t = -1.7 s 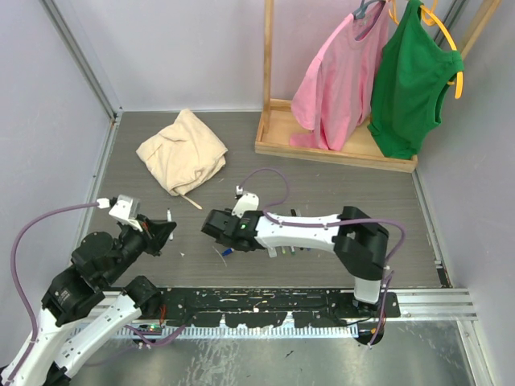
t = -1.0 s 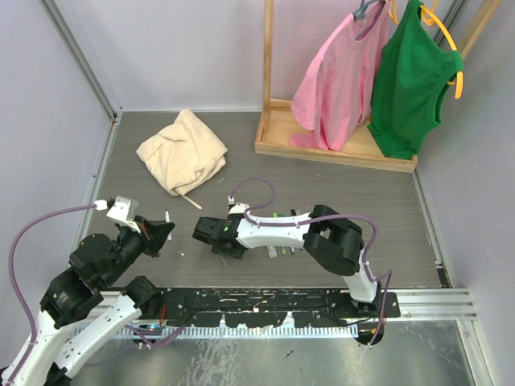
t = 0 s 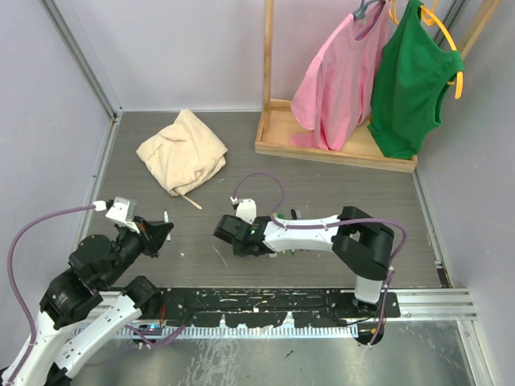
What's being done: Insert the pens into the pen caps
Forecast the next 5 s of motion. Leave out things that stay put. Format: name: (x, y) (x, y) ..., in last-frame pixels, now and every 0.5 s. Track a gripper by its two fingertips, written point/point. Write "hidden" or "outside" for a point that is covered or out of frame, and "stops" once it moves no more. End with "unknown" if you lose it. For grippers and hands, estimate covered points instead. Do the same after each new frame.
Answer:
white marker pen: (167, 225) (168, 225) (168, 225) (174, 223) (184, 221) (194, 219) (214, 219) (219, 220) stops
blue pen cap: hidden hidden hidden hidden hidden (239, 207) (236, 193) (231, 191) (225, 192) (222, 196) (222, 201)
robot's left gripper: (169, 222)/(171, 222) (170, 222)/(171, 222) (170, 222)/(171, 222) (170, 222)/(171, 222) (173, 221)/(174, 221) (196, 216)/(197, 217) (220, 218)/(221, 219) stops
robot's right gripper: (240, 248)/(244, 247) (245, 250)/(249, 249) (243, 253)/(250, 250) (244, 252)/(248, 251) (242, 241)/(245, 239) (238, 208)/(241, 207) (238, 188)/(240, 187) (227, 185)/(228, 183) (224, 188)/(225, 186) (220, 193)/(222, 192) (220, 198)/(222, 197)

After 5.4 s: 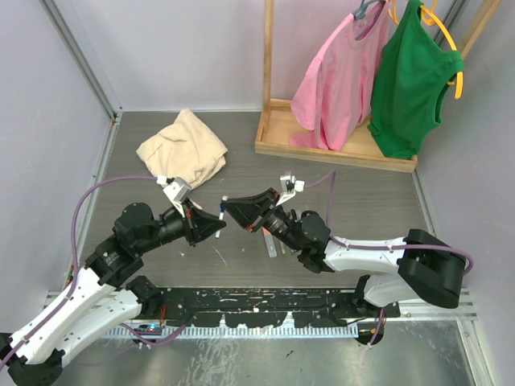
white marker pen: (220, 222) (222, 228) (223, 232) (228, 217) (228, 214) (227, 211) (226, 210) (227, 211) stops
blue pen cap: (223, 205) (226, 211) (228, 215) (231, 200) (229, 197) (228, 195) hidden hidden hidden hidden hidden
robot's left gripper: (222, 219)/(223, 220) (224, 223)/(225, 224) (225, 229)/(226, 230) (230, 217)/(231, 218) (229, 206)/(230, 207) (230, 206)/(230, 207) (230, 207)/(231, 208) (230, 207)/(231, 208) (228, 217)/(229, 218) (225, 225)/(225, 226) (221, 194)/(229, 201)
robot's right gripper: (221, 203)/(223, 201) (224, 210)/(226, 208) (224, 216)/(227, 215) (225, 203)/(230, 200) (233, 205)/(245, 196) (226, 178)/(242, 170) (217, 185)/(228, 180) (221, 190)/(225, 188) (221, 203)/(225, 202) (218, 211)/(222, 210) (222, 188)/(226, 187)

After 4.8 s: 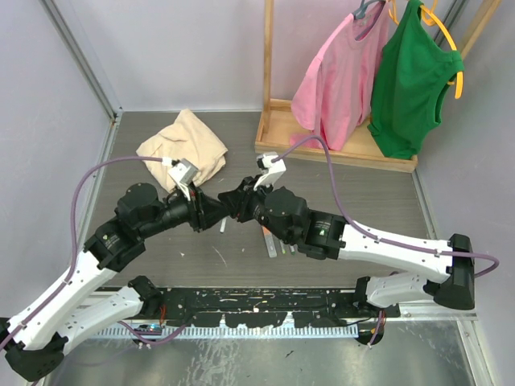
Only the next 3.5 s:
white marker pen: (224, 218) (236, 207) (246, 227) (255, 247) stops
robot's left gripper: (225, 205)/(229, 209) (214, 193)/(224, 201) (190, 207)/(203, 212) (177, 211)/(192, 216) (178, 213)/(192, 218) (179, 215)/(194, 220) (181, 214)/(197, 219) (169, 210)/(198, 216)
robot's right gripper: (220, 195)/(224, 194) (230, 183)/(234, 182) (245, 212)/(249, 211) (249, 232)/(253, 231) (249, 236)/(255, 234) (241, 233)/(255, 229) (252, 203)/(278, 197) (298, 190)/(325, 186)

